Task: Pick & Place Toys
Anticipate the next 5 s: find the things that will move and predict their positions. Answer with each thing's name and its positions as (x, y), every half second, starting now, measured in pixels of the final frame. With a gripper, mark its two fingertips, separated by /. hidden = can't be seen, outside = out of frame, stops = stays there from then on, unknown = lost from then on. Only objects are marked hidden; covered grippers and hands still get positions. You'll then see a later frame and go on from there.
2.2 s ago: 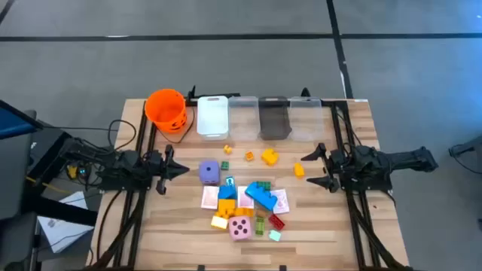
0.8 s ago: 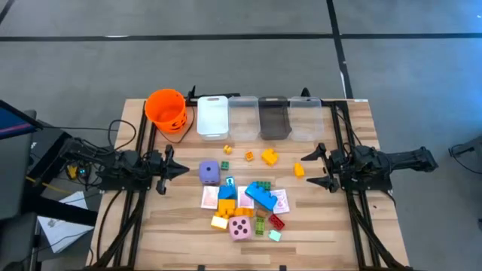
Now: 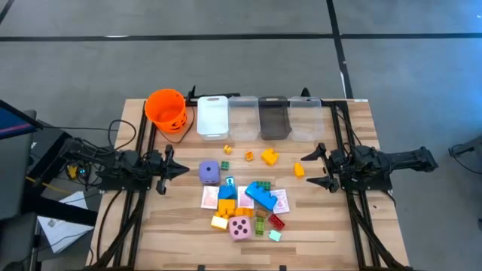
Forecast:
robot's left gripper: (190, 170)/(190, 170) (189, 163)/(189, 163) (189, 163)/(189, 163) (189, 163)/(189, 163) (189, 163)/(189, 163) (189, 163)/(189, 163) (189, 163)/(189, 163) (189, 163)/(189, 163) (189, 163)/(189, 163) (189, 163)/(189, 163) (185, 158)/(185, 158)
robot's right gripper: (306, 179)/(300, 160) (306, 179)/(300, 160) (306, 179)/(300, 160) (306, 179)/(300, 160) (306, 179)/(300, 160) (306, 179)/(300, 160) (306, 179)/(300, 160) (306, 179)/(300, 160) (306, 177)/(301, 158) (318, 169)/(310, 149) (314, 169)/(306, 152)

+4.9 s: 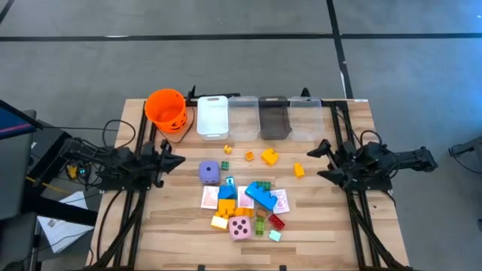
robot's left gripper: (185, 159)/(185, 159) (185, 157)/(185, 157) (184, 150)/(184, 150) (185, 148)/(185, 148) (190, 147)/(190, 147) (193, 148)/(193, 148) stops
robot's right gripper: (316, 172)/(306, 154) (300, 155)/(304, 143) (294, 151)/(301, 140) (294, 142)/(302, 132) (285, 147)/(294, 135) (270, 157)/(281, 144) (266, 160)/(279, 149) (266, 165)/(279, 154) (267, 163)/(279, 152) (269, 160)/(278, 152) (265, 160)/(274, 152)

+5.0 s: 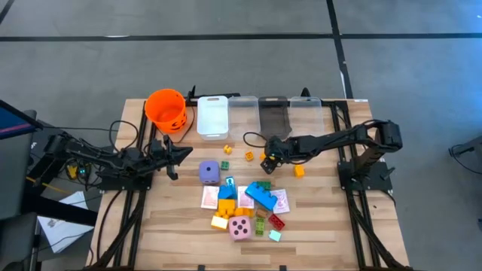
large yellow block: (268, 157) (267, 156) (266, 156) (262, 158) (260, 164) stops
robot's right gripper: (265, 160)/(274, 152) (265, 155)/(273, 147) (265, 160)/(273, 152) (261, 165)/(268, 157) (256, 168)/(262, 158) (257, 168)/(263, 158) (256, 169)/(265, 155) (258, 172)/(266, 158) (261, 173)/(269, 159) (263, 173)/(271, 160) (259, 170)/(266, 162)

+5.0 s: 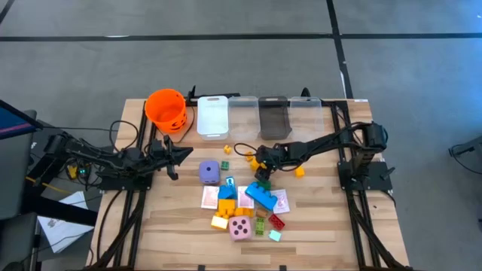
large yellow block: (258, 164) (264, 141) (270, 122) (277, 123) (279, 128) stops
robot's right gripper: (259, 170)/(266, 162) (252, 160)/(259, 151) (269, 127)/(281, 120) (261, 131)/(276, 117) (261, 149)/(277, 133) (284, 160)/(302, 153) (292, 172)/(310, 168) (295, 174)/(313, 171) (291, 172)/(306, 169) (292, 172)/(304, 170) (296, 169)/(301, 168)

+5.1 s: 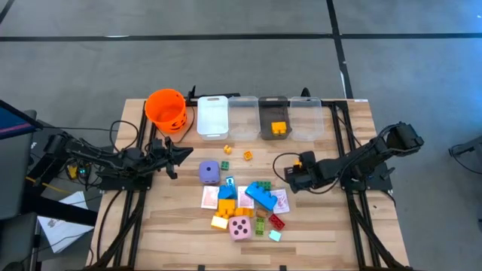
narrow yellow block: (298, 166) (288, 144) (277, 123) (272, 116) (270, 118) (269, 120) stops
long blue block: (261, 196) (261, 196) (261, 196) (261, 196) (261, 196) (261, 195) (258, 189) (255, 183) hidden hidden hidden
robot's right gripper: (295, 167)/(300, 166) (277, 149)/(283, 147) (275, 118)/(282, 115) (258, 126)/(269, 119) (256, 182)/(263, 168) (259, 201)/(266, 183) (256, 208)/(266, 193) (250, 196)/(257, 185) (257, 150)/(268, 141) (266, 114)/(278, 109) (268, 109)/(283, 102)

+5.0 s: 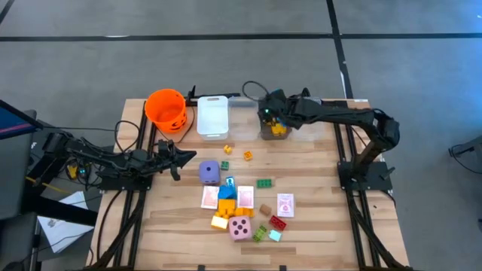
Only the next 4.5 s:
brown wooden block: (265, 209) (265, 209) (265, 209) (270, 203) (270, 200) (270, 200) (270, 200) (269, 202) (264, 209) (260, 214)
robot's left gripper: (197, 152)/(197, 152) (197, 152)/(197, 152) (196, 150)/(196, 150) (199, 159)/(198, 163) (200, 148)/(201, 158) (214, 140)/(217, 150) (217, 142)/(221, 151) (219, 148)/(222, 158) stops
robot's right gripper: (268, 109)/(283, 102) (253, 153)/(266, 140) (260, 185)/(275, 168) (267, 194)/(281, 178) (289, 170)/(305, 156) (290, 187)/(292, 173) (273, 187)/(279, 174) (264, 192)/(269, 179) (263, 194)/(266, 181) (260, 191)/(264, 180)

